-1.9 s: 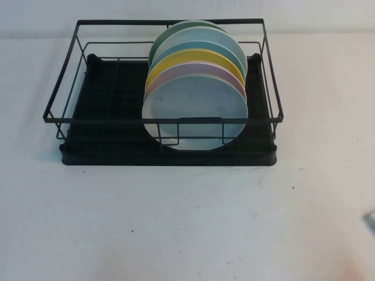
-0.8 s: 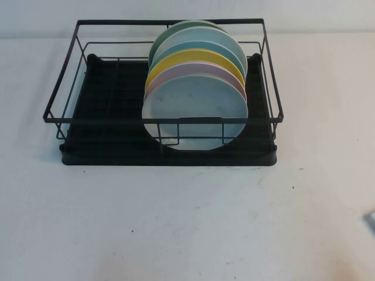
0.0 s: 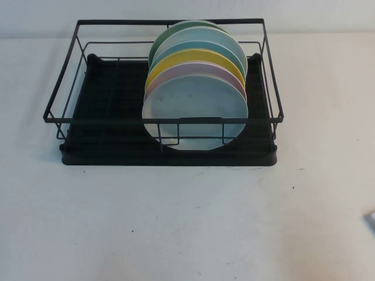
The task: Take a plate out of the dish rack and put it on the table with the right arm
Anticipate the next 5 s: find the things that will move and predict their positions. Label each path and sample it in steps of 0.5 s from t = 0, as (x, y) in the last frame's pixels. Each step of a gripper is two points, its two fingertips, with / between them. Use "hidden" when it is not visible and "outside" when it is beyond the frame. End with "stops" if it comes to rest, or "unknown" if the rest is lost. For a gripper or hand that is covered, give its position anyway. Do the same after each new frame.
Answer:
grey-blue plate: (195, 112) (195, 112) (195, 112) (195, 112) (195, 112) (194, 112) (194, 112) (195, 113) (203, 122) (210, 130) (207, 177)
robot's right gripper: outside (363, 151)/(363, 151) (263, 109)/(263, 109) (221, 104)/(232, 91) (215, 92)/(225, 78) (218, 92)/(227, 77) (219, 92)/(227, 77) (212, 92)/(219, 79) (213, 67)/(216, 61) outside (255, 164)/(260, 164)

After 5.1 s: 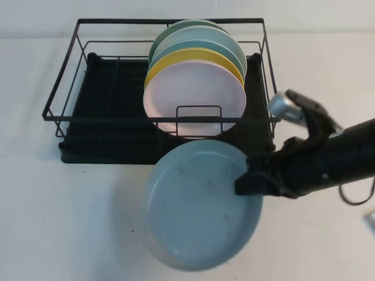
grey-blue plate: (203, 205) (199, 205) (195, 205) (193, 208) stops
robot's right gripper: (240, 186)/(244, 187) (224, 200)/(228, 202) (230, 193)/(242, 196) (241, 192)/(258, 193) (301, 210)/(301, 210) (360, 233)/(360, 233) outside outside outside stops

